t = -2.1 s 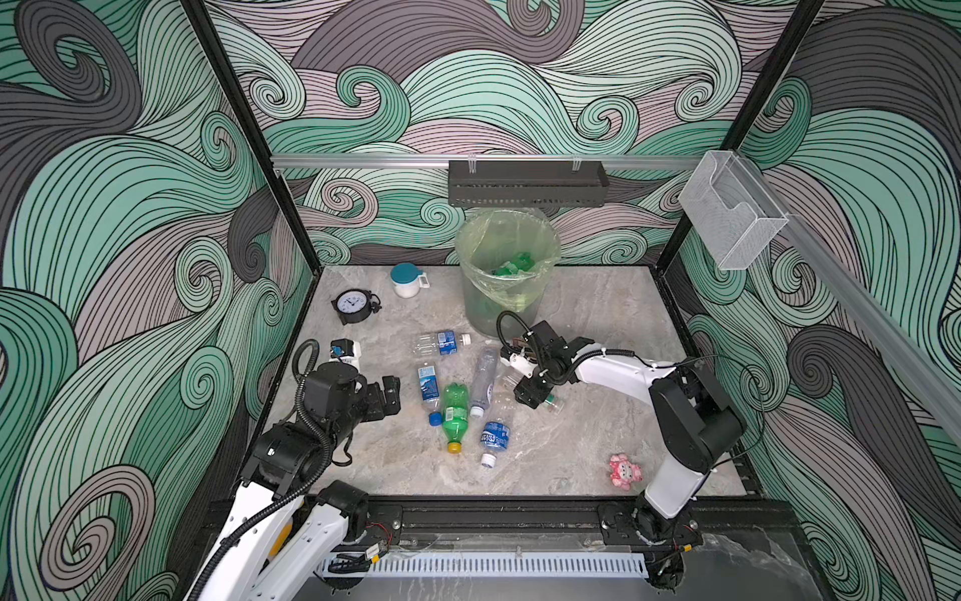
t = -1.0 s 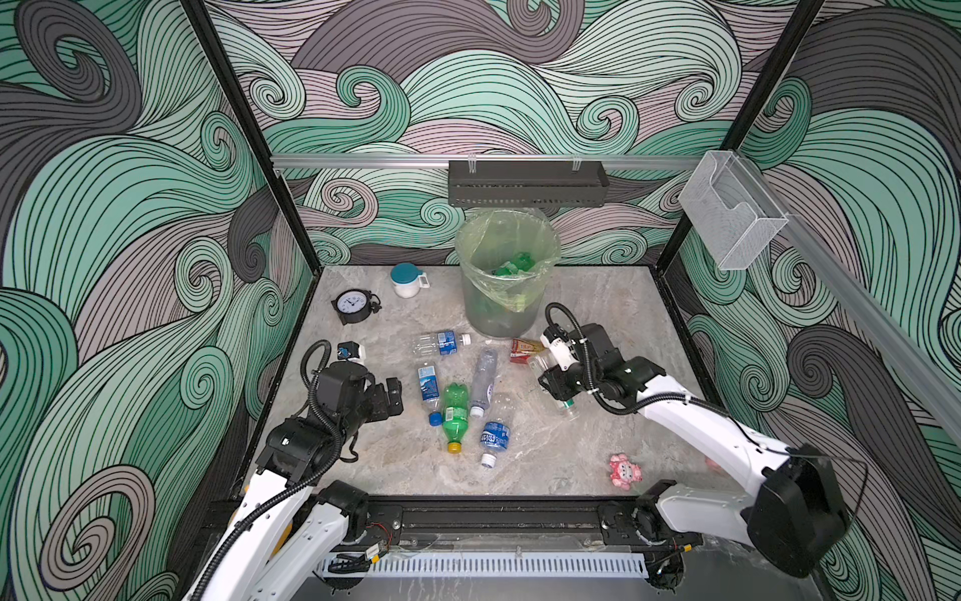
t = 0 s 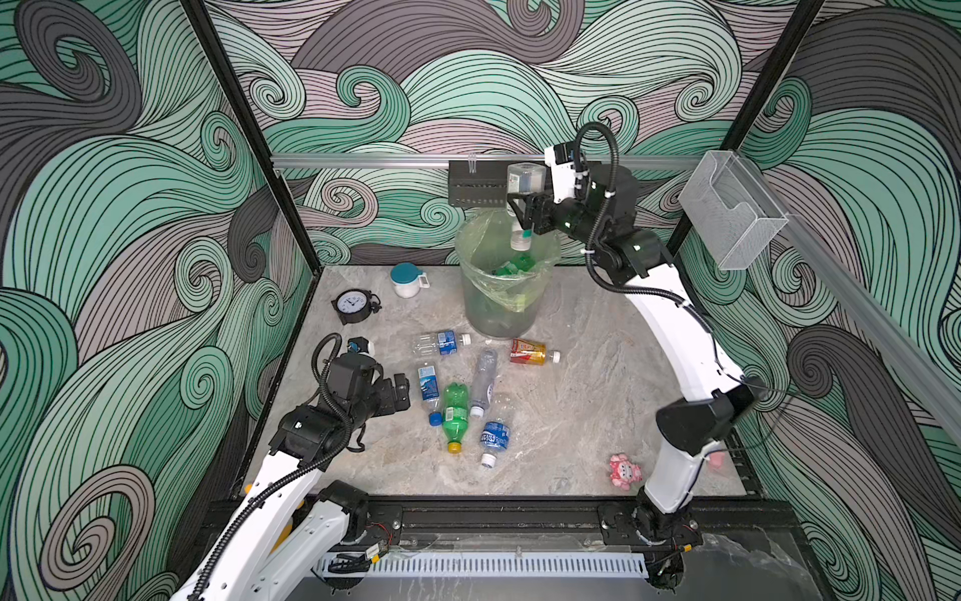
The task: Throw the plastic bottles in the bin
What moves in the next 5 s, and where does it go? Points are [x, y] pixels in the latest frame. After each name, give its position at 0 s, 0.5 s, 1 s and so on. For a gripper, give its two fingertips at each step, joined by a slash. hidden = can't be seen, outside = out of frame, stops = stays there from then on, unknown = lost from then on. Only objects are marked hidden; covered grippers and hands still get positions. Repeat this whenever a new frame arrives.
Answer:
clear bottle with green neck band: [524, 203] [508, 270] stops
orange bottle with red label: [532, 353] [532, 353] [532, 353] [531, 353] [529, 355] [518, 362] [516, 364] [515, 364] [532, 365] [556, 363] [564, 324]
right gripper: [510, 201]/[526, 230] [529, 282]/[545, 310] [545, 335]/[556, 359] [543, 340]/[551, 359] [535, 345]/[545, 363] [519, 361]/[528, 379] [506, 365]/[518, 382] [506, 364]/[518, 380] [522, 369]/[534, 387] [546, 369]/[561, 392] [553, 328]/[568, 355]

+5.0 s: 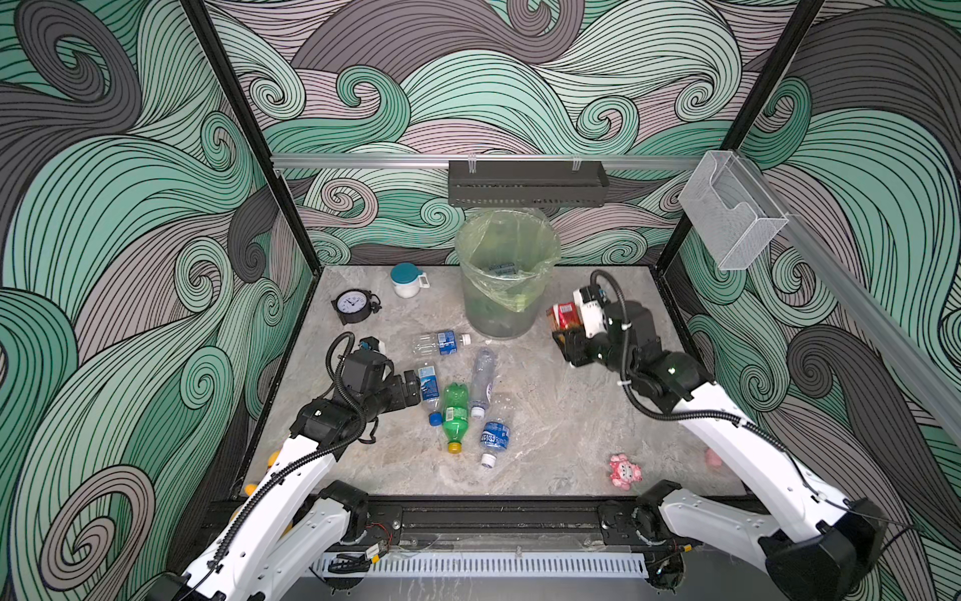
orange bottle with red label: [569, 329] [497, 257] stops
blue-label bottle with blue cap: [429, 392] [429, 392] [429, 392] [429, 392] [428, 392] [421, 393] [416, 378] [443, 284] [481, 252] stops
left gripper: [413, 373]/[416, 403] [419, 368]/[422, 397] [426, 366]/[429, 395] [435, 365]/[437, 393] [437, 367]/[439, 392] [429, 370]/[430, 393] [424, 358]/[425, 381] [450, 271]/[449, 295] [481, 245]/[479, 272] [438, 313]/[436, 343] [417, 359]/[418, 390]
right gripper: [556, 335]/[571, 362] [521, 234]/[533, 261] [555, 324]/[573, 355] [552, 369]/[569, 396] [551, 374]/[567, 401] [547, 375]/[563, 401] [543, 379]/[560, 403] [541, 380]/[557, 403] [539, 383]/[555, 405] [522, 396]/[540, 415] [505, 412]/[521, 432]

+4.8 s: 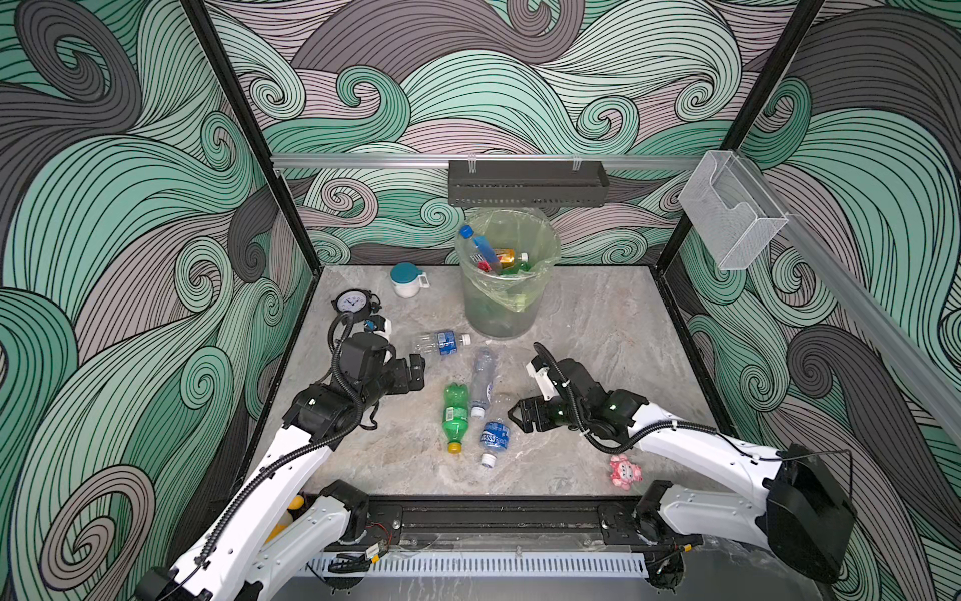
blue-label bottle with white cap: [497, 430] [499, 428] [501, 425] [520, 421] [539, 408] [545, 336] [527, 277] [496, 259] stops
green bottle with yellow cap: [455, 416] [447, 416] [439, 416] [422, 419] [404, 421] [397, 422] [398, 422] [409, 420] [419, 419] stops
left gripper: [419, 356]/[419, 388] [415, 365]/[415, 396] [410, 374]/[412, 404] [410, 375]/[411, 405] [410, 378]/[413, 408] [410, 379]/[413, 409] [406, 378]/[411, 409] [402, 380]/[409, 410] [409, 390]/[415, 418] [423, 394]/[426, 421] [428, 397]/[430, 422]
right gripper: [509, 412]/[526, 431] [497, 414]/[512, 433] [486, 416]/[498, 434] [505, 411]/[514, 431] [523, 399]/[535, 423] [531, 332]/[545, 359] [531, 273]/[545, 300] [541, 278]/[558, 310] [554, 345]/[572, 375] [553, 370]/[568, 397] [553, 375]/[568, 402]

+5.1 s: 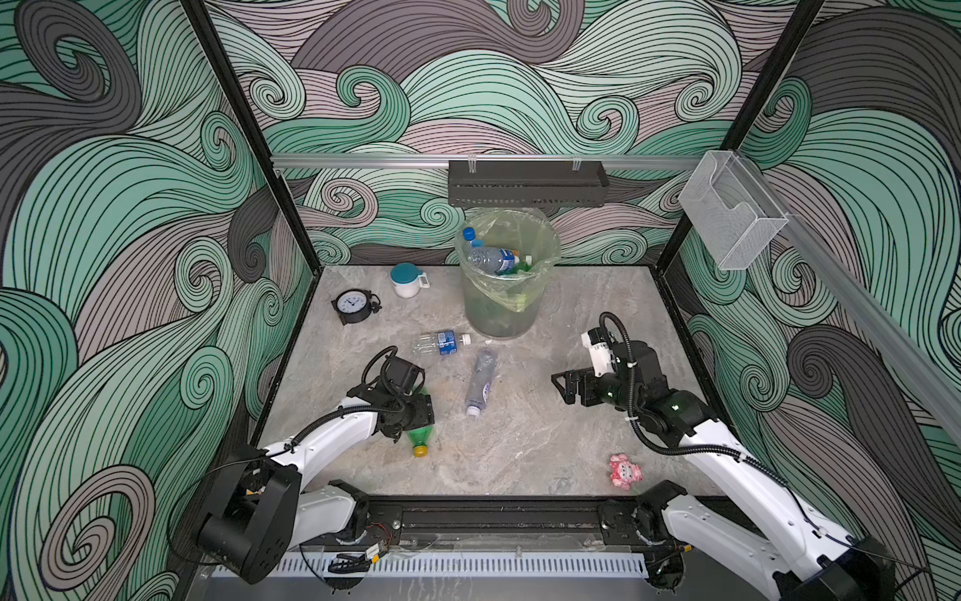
green bottle with yellow cap: [419, 418] [417, 416] [432, 329] [480, 245] [525, 250] [530, 256] stops
clear greyish bottle: [480, 382] [480, 382] [480, 382] [480, 382] [480, 382] [480, 382] [480, 382] [482, 382] [493, 385] [514, 375] [525, 338]
left gripper: [428, 398]/[429, 422] [423, 398]/[426, 421] [439, 319]/[439, 343] [480, 215]/[477, 243] [457, 269]/[454, 300] [423, 349]/[423, 380] [407, 375]/[408, 407] stops
right gripper: [553, 376]/[568, 403] [553, 377]/[568, 404] [552, 378]/[568, 405] [552, 379]/[569, 406] [547, 380]/[563, 404] [521, 384]/[537, 407] [482, 383]/[494, 405] [474, 382]/[483, 402] [483, 388]/[492, 407] [505, 385]/[519, 409] [517, 354]/[535, 382]

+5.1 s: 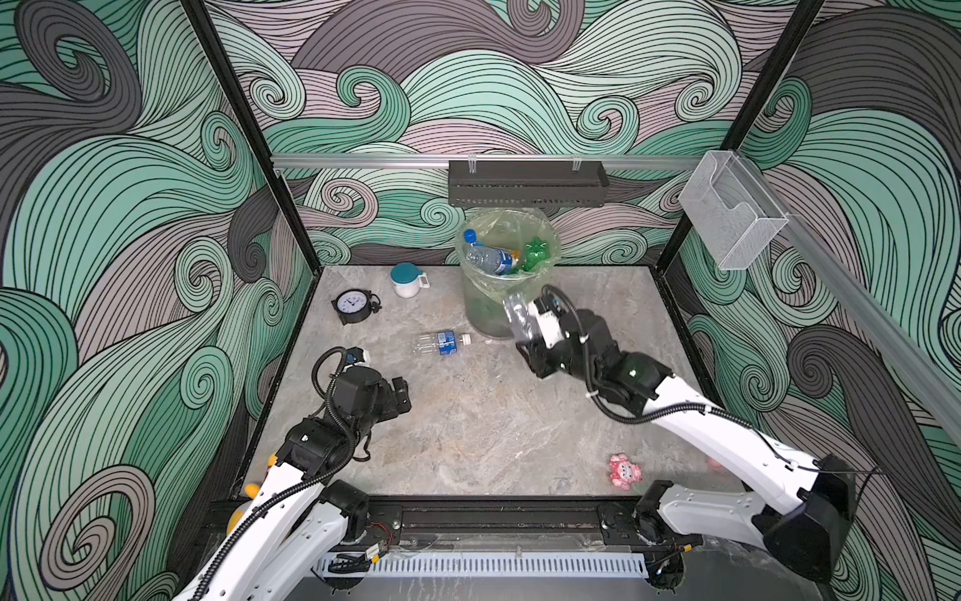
clear greyish bottle: [527, 329] [508, 257] [508, 262] stops
blue-label bottle with white cap: [440, 343] [440, 343] [440, 343] [440, 343] [440, 343] [433, 343] [425, 344] [413, 349] [428, 291] [483, 210] [514, 242]
left gripper: [402, 380]/[407, 410] [405, 380]/[408, 410] [420, 361]/[425, 390] [446, 336]/[442, 361] [462, 335]/[452, 357] [452, 341]/[444, 364] [437, 347]/[432, 371] [420, 357]/[418, 383] [441, 299]/[437, 328] [473, 226]/[470, 256] [443, 299]/[441, 330]
right gripper: [520, 347]/[538, 376] [500, 251]/[511, 277] [545, 317]/[561, 352] [565, 367]/[580, 403] [566, 377]/[583, 412] [564, 378]/[581, 411] [562, 378]/[578, 411] [559, 378]/[573, 410] [554, 377]/[568, 407] [553, 375]/[566, 405] [559, 366]/[570, 397]

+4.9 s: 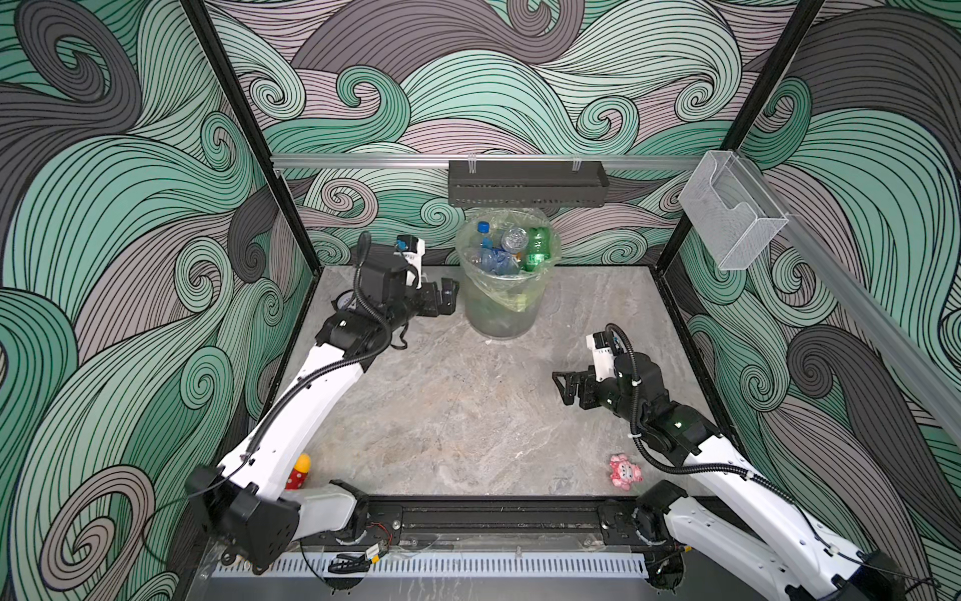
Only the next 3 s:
left gripper: [453, 281]/[451, 313] [415, 347]/[414, 377] [392, 360]/[392, 387] [395, 354]/[395, 379] [391, 347]/[392, 371] stops
right gripper: [554, 373]/[566, 404] [574, 349]/[580, 379] [606, 339]/[601, 363] stops

